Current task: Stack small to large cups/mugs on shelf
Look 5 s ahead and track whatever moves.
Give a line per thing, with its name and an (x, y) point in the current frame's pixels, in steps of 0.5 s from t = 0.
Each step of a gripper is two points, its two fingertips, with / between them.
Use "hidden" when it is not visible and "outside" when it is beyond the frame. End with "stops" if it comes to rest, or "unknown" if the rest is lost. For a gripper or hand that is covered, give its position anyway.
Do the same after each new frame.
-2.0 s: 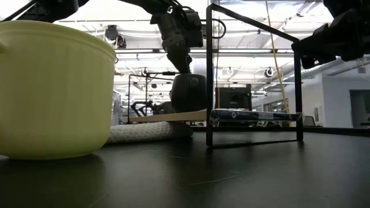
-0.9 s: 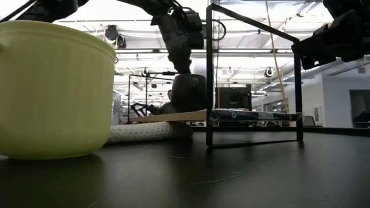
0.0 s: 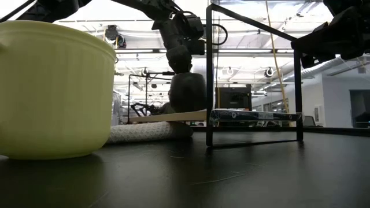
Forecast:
black mug: (188, 92) (185, 92) (177, 91) stops
wooden shelf with black metal frame: (216, 99) (216, 99) (210, 98) stops
left gripper: (184, 84)/(188, 84) (184, 83)/(188, 83) (185, 83)/(189, 83) (184, 83)/(189, 83) (184, 82)/(189, 82) (183, 81)/(192, 82) (182, 58)/(192, 58) (167, 8)/(170, 5) outside outside (102, 5)/(104, 2)
right gripper: (291, 42)/(292, 46) (291, 40)/(292, 46) (291, 40)/(292, 46) (291, 41)/(292, 46) (291, 42)/(292, 47) (291, 42)/(292, 47) (291, 42)/(292, 47) (291, 41)/(292, 45) (290, 37)/(291, 42) (290, 34)/(291, 39) (291, 8)/(293, 12)

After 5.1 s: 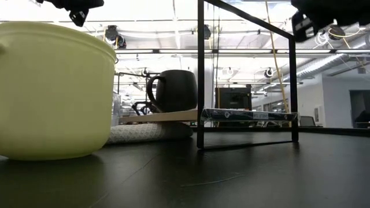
left gripper: (102, 5)/(104, 2) (102, 6)/(105, 4) (102, 7)/(105, 5) (100, 12)/(102, 10) (81, 15)/(84, 13) (84, 32)/(87, 32) (84, 32)/(87, 32) (84, 32)/(86, 32) stops
right gripper: (291, 1)/(293, 5) outside (205, 23)/(206, 27) (195, 47)/(200, 51) (195, 47)/(199, 53) (190, 51)/(194, 58) (185, 58)/(190, 67) (185, 65)/(190, 72) (184, 68)/(190, 74) (185, 76)/(193, 80) (187, 79)/(194, 83)

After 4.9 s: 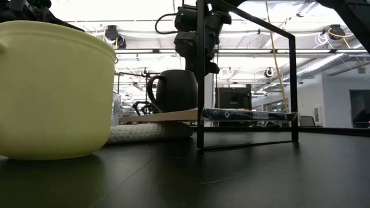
black mug: (175, 91) (175, 85) (177, 87) (180, 87) (179, 87) (175, 92) (174, 94) (171, 95) (170, 95) (167, 95) (165, 95)
right gripper: (186, 80)/(195, 83) (188, 77)/(193, 80) (190, 81)/(195, 83) (192, 79)/(197, 81) (191, 77)/(196, 79) (187, 83)/(191, 84) (186, 83)/(190, 85) (183, 83)/(187, 85) (181, 83)/(185, 85) (177, 83)/(181, 86) (176, 83)/(180, 86)

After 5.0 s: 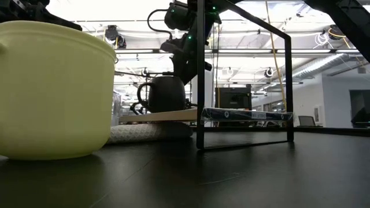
right gripper: (176, 83)/(180, 86) (176, 83)/(180, 86) (172, 82)/(181, 87) (168, 80)/(179, 85) (169, 70)/(179, 76) (184, 49)/(192, 54) (215, 31)/(219, 37) (226, 29)/(228, 35) (227, 19)/(227, 26) (225, 19)/(226, 22) (227, 19)/(228, 23)

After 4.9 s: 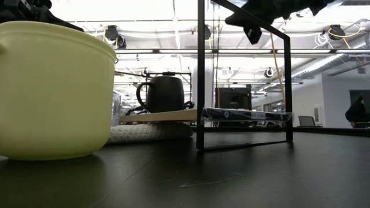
left gripper: (82, 31)/(84, 29) (82, 31)/(84, 30) (82, 31)/(84, 30) (82, 31)/(84, 30) (81, 31)/(83, 29) (81, 31)/(83, 28) (81, 31)/(83, 28) (81, 31)/(83, 28) (75, 32)/(79, 31) (82, 35)/(86, 33) (88, 37)/(92, 35)
right gripper: (225, 20)/(225, 23) (236, 18)/(237, 22) (247, 17)/(249, 20) (259, 21)/(261, 25) (270, 21)/(271, 27) (280, 34)/(281, 40) (283, 39)/(285, 45) (293, 28)/(301, 33) (323, 28)/(332, 32) stops

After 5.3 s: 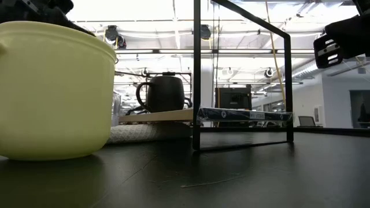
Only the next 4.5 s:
large yellow-green mug: (51, 90) (51, 90) (51, 90) (51, 90) (51, 90) (51, 90) (49, 90) (55, 83) (82, 51) (98, 21)
left gripper: (92, 38)/(97, 36) (69, 17)/(80, 17) (69, 16)/(86, 20) (84, 26)/(106, 36) (93, 43)/(118, 56) (96, 66)/(116, 74) (100, 73)/(110, 76) (98, 59)/(104, 61) (95, 40)/(101, 42) outside
right gripper: (324, 27)/(334, 32) (324, 27)/(334, 32) (324, 28)/(334, 33) (325, 30)/(335, 34) (325, 31)/(335, 35) (325, 31)/(335, 35) (325, 31)/(335, 35) (325, 32)/(335, 36) (325, 34)/(335, 38) (325, 35)/(335, 39)

